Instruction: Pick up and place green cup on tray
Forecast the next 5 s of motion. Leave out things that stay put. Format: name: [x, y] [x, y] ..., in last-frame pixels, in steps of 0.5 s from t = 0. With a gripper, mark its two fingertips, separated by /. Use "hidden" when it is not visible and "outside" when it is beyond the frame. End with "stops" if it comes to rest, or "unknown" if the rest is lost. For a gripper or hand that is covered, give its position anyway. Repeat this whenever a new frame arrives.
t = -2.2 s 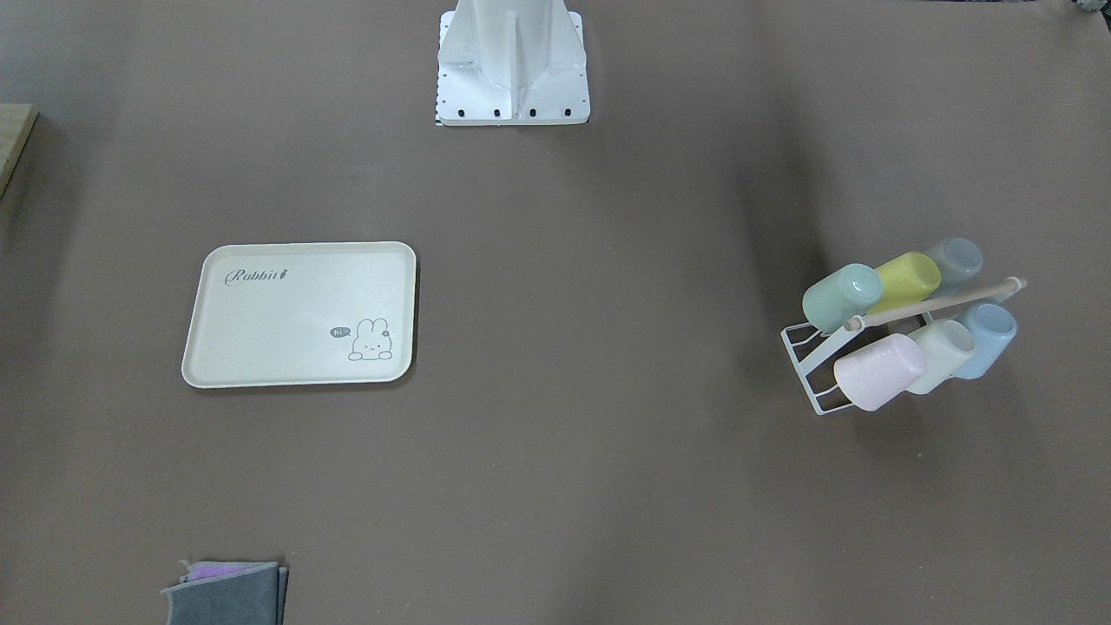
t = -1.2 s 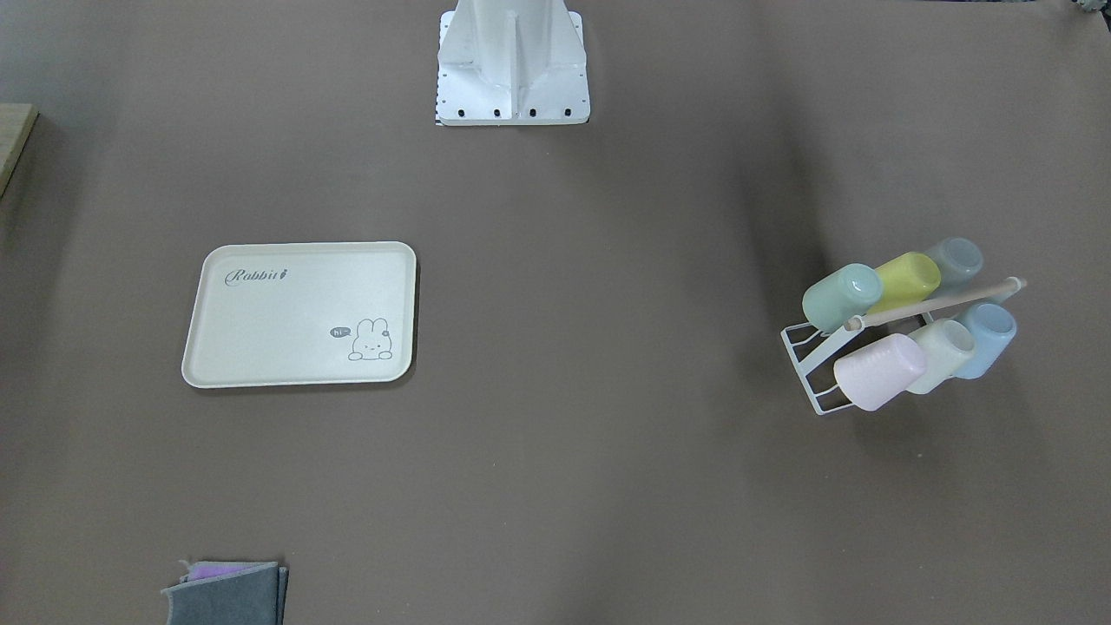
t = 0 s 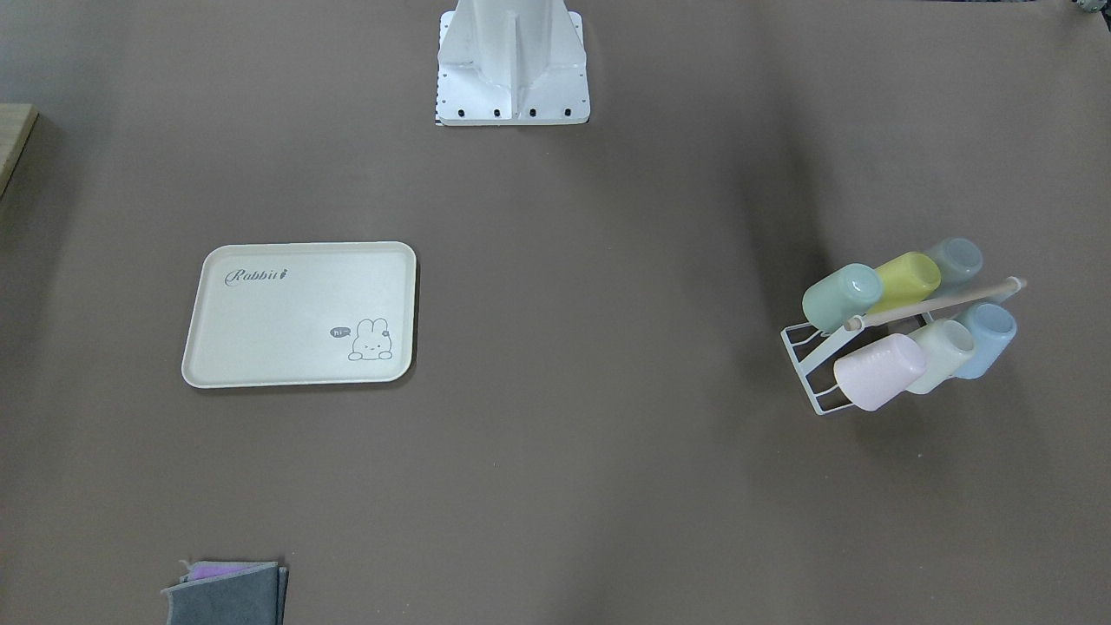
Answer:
robot's left gripper: outside outside outside outside/[1066, 138] [1065, 143]/[976, 129] [933, 159]/[857, 137] [836, 183]/[778, 157] [793, 197]/[764, 173] [775, 211]/[778, 189] [784, 236]/[805, 209] [784, 261]/[814, 233]
robot's right gripper: outside outside outside outside outside outside [43, 294]/outside [187, 315]/[139, 328] [230, 318]/[189, 331] [203, 326]/[166, 337] [216, 329]/[180, 340]

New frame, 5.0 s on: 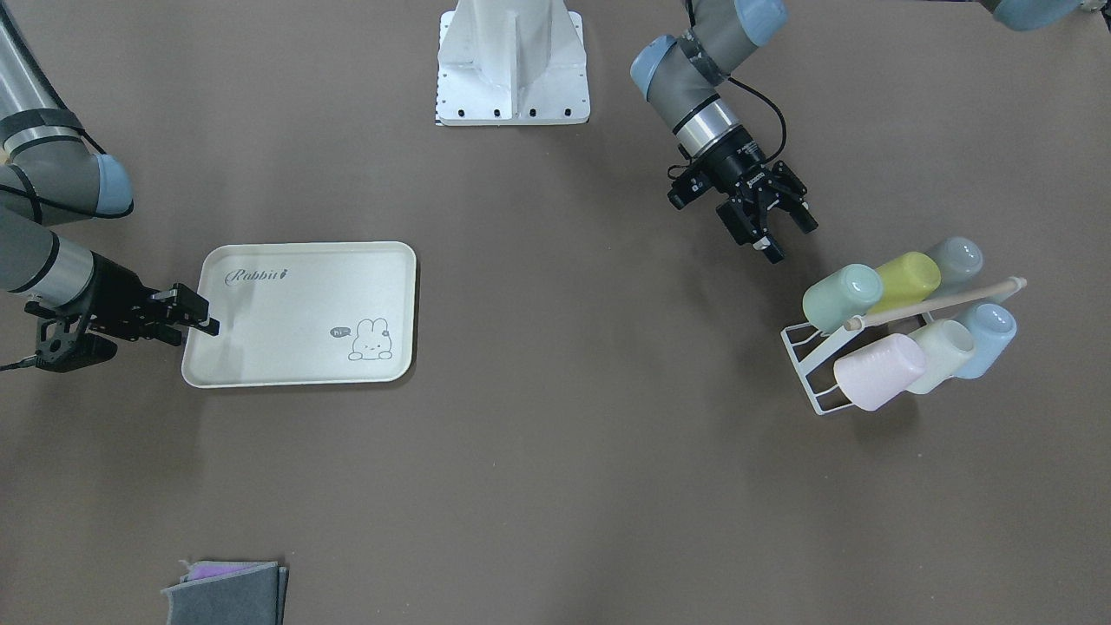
white rabbit tray: [300, 314] [308, 310] [317, 306] [355, 316] [402, 323] [500, 310] [547, 301] [542, 299] stops
robot's left gripper: [783, 259]/[813, 231] [785, 275]/[821, 245] [799, 288]/[835, 256] [798, 297]/[835, 264] [817, 307]/[853, 272] [832, 314]/[867, 278] [837, 320]/[871, 284] [846, 326]/[879, 290] [852, 328]/[880, 297] [851, 327]/[878, 301] [859, 318]/[885, 293]
robot's right gripper: [216, 329]/[179, 340] [214, 331]/[193, 337] [208, 334]/[206, 335] [249, 347]/[247, 348] [354, 350]/[351, 350] [437, 327]/[434, 328] [443, 320]/[441, 320] [437, 319]/[434, 319] [435, 320]/[426, 321] [408, 335]/[354, 341] [225, 358]/[164, 369]

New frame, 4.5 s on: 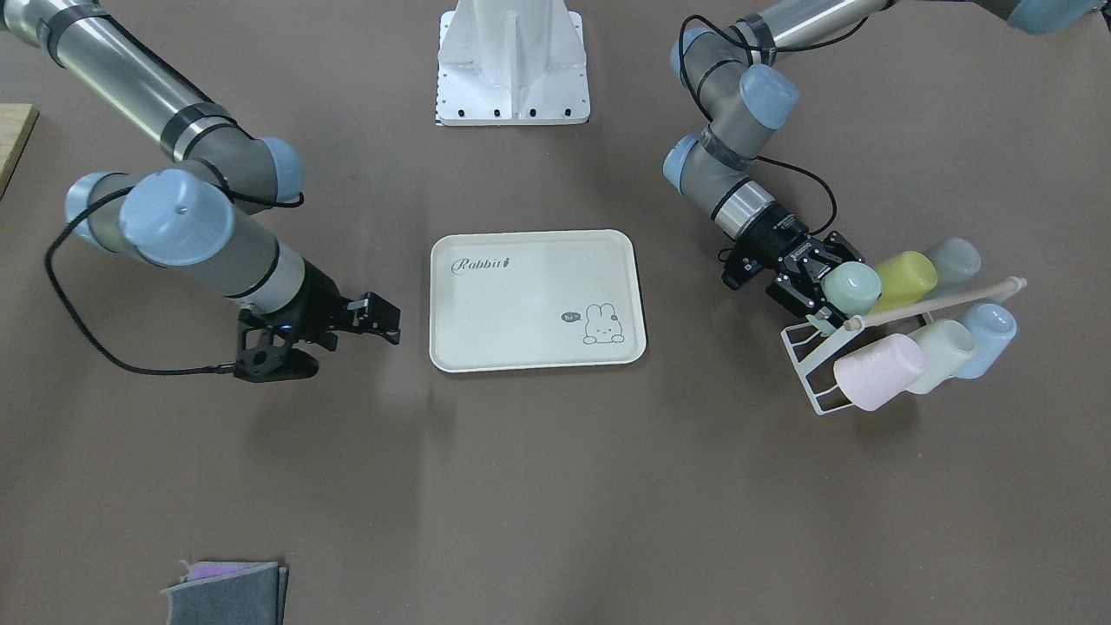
green cup: [847, 292] [850, 277] [853, 262] [861, 245] [869, 228] [877, 211] [861, 194] [804, 198] [739, 201] [680, 197] [617, 200]
robot's left gripper: [851, 327]/[878, 301] [860, 316]/[886, 291] [862, 295]/[888, 272] [844, 273]/[872, 253] [853, 262]/[882, 242] [879, 242]/[907, 223] [882, 214]/[898, 204] [821, 219]/[820, 217] [736, 229]/[716, 227] [691, 227]/[662, 217] [632, 222]/[601, 207]
robot's right gripper: [399, 337]/[343, 344] [205, 358]/[143, 370] [12, 322]/outside outside outside outside outside outside stops

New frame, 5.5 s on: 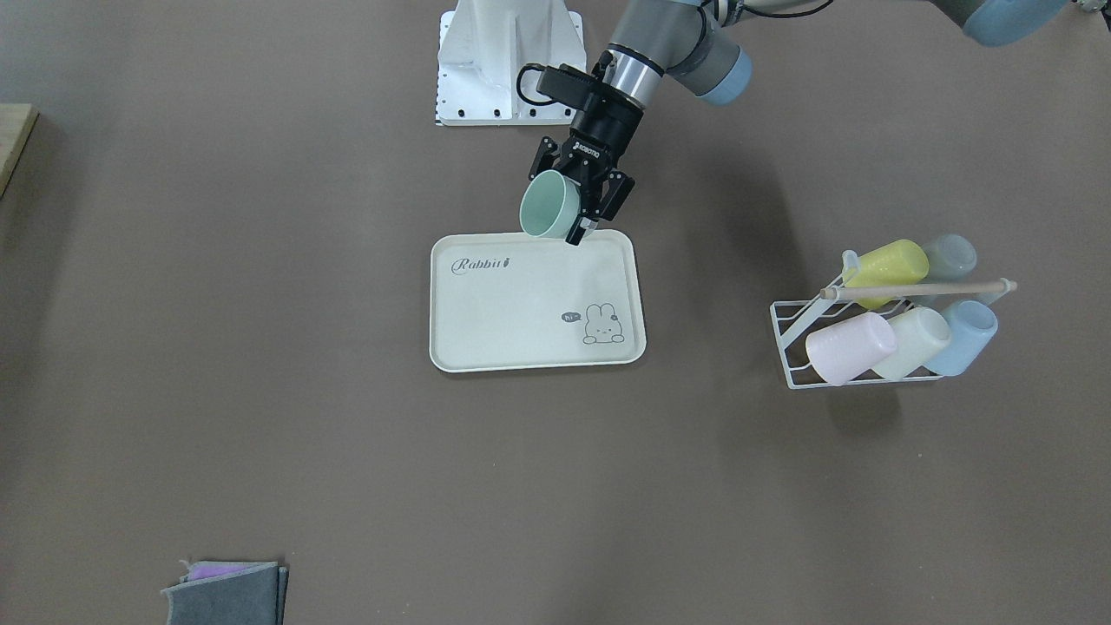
green cup: [554, 205] [517, 204] [500, 219] [495, 244] [498, 248] [502, 252] [511, 257] [520, 262] [525, 261] [530, 260] [535, 259]
robot's left gripper: [570, 244]/[537, 224] [515, 244]/[481, 219] [487, 268]/[454, 239] [499, 280]/[467, 250] [505, 286]/[472, 256] [516, 291]/[484, 262] [522, 293]/[490, 265] [530, 294]/[488, 258] [527, 290]/[484, 251] [536, 282]/[492, 242] [532, 269]/[486, 226]

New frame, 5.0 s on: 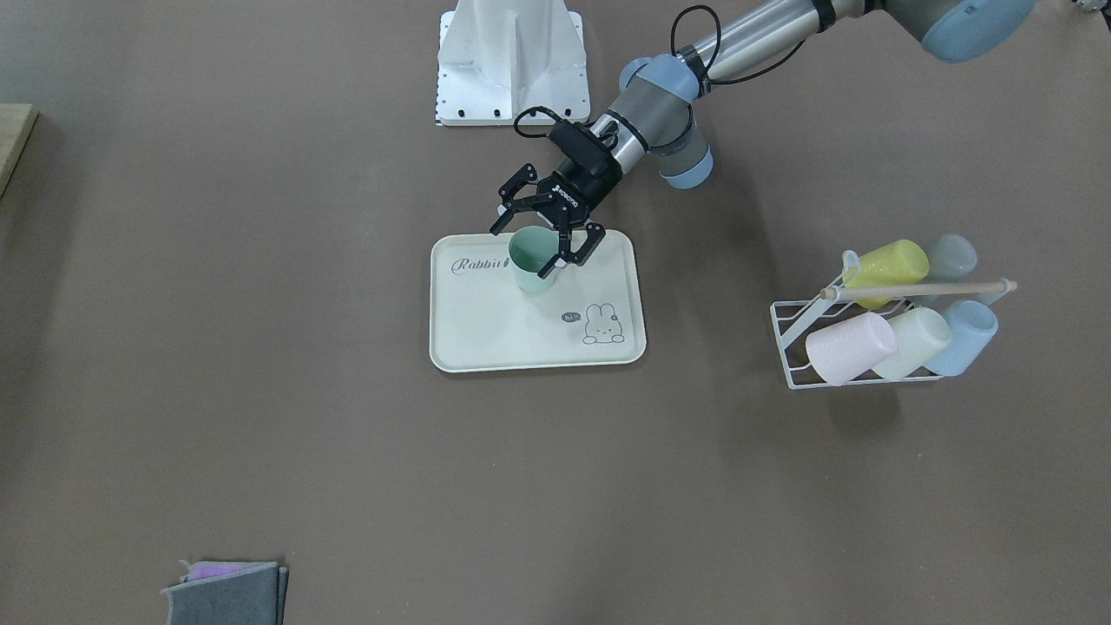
robot's left gripper: [533, 269]/[487, 228] [528, 278]/[477, 233] [513, 331]/[457, 278] [580, 391]/[518, 328] [717, 422]/[642, 362] [811, 362]/[738, 318] [931, 350]/[860, 308] [1095, 322]/[1011, 289] outside outside outside

